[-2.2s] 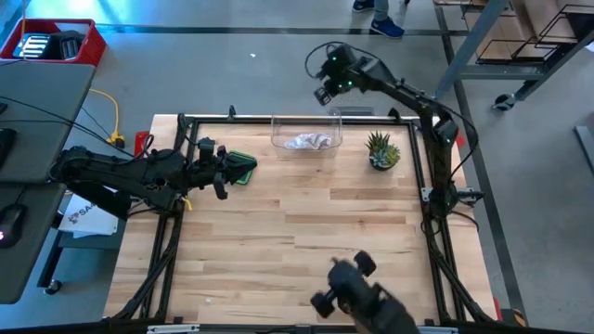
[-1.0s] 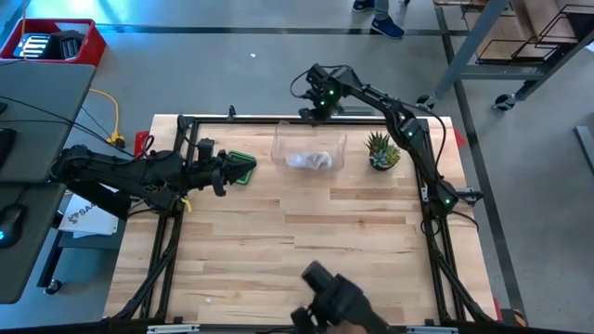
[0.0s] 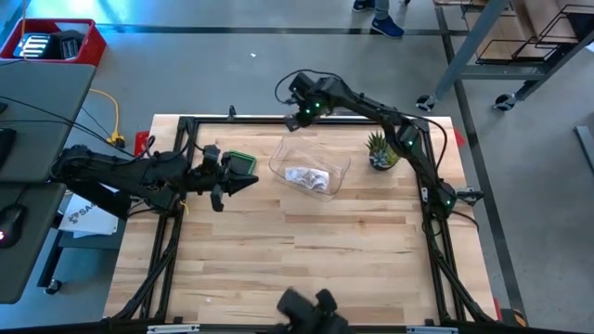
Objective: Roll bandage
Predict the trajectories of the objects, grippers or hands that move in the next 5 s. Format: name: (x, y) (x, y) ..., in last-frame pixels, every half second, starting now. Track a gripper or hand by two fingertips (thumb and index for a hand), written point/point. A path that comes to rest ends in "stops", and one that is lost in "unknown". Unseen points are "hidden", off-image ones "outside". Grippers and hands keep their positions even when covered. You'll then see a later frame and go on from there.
clear plastic container: (309, 168) (310, 184) (311, 200) (312, 208) (312, 210) (312, 212) (313, 216) stops
white crumpled bandage: (307, 178) (311, 195) (315, 211) (316, 219) (316, 221) (315, 223) (315, 227) stops
robot's left gripper: (258, 180)/(258, 180) (259, 175)/(259, 175) (259, 176)/(259, 176) (258, 178)/(258, 178) (257, 171)/(257, 171) (266, 172)/(266, 172) (263, 175)/(263, 175) (254, 191)/(254, 191) (246, 194)/(246, 194) stops
robot's right gripper: (300, 129)/(300, 129) (291, 148)/(291, 148) (287, 164)/(287, 164) (326, 151)/(326, 151) (326, 165)/(326, 165) (332, 175)/(332, 175) (344, 153)/(344, 153) (359, 152)/(359, 152) (371, 148)/(371, 148) (364, 164)/(364, 164) (358, 196)/(358, 196)

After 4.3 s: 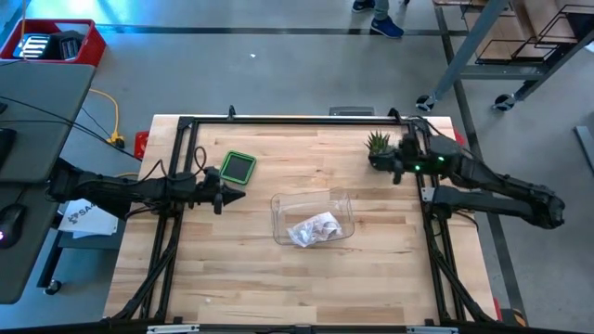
robot's left gripper: (245, 195)/(245, 195) (245, 195)/(245, 195) (245, 195)/(245, 195) (245, 195)/(245, 195) (245, 195)/(245, 195) (245, 195)/(245, 195) (238, 185)/(238, 185) (235, 182)/(235, 182) stops
robot's right gripper: (368, 157)/(368, 157) (359, 187)/(359, 187) (366, 210)/(366, 210) (369, 206)/(369, 206) (368, 197)/(368, 197) stops

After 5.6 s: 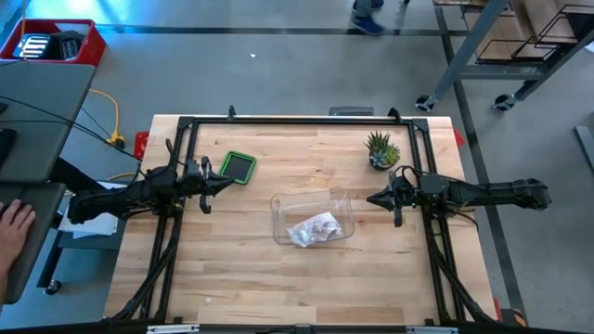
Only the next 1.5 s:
human hand: (1, 207)/(17, 200) (0, 219)/(7, 209) stops

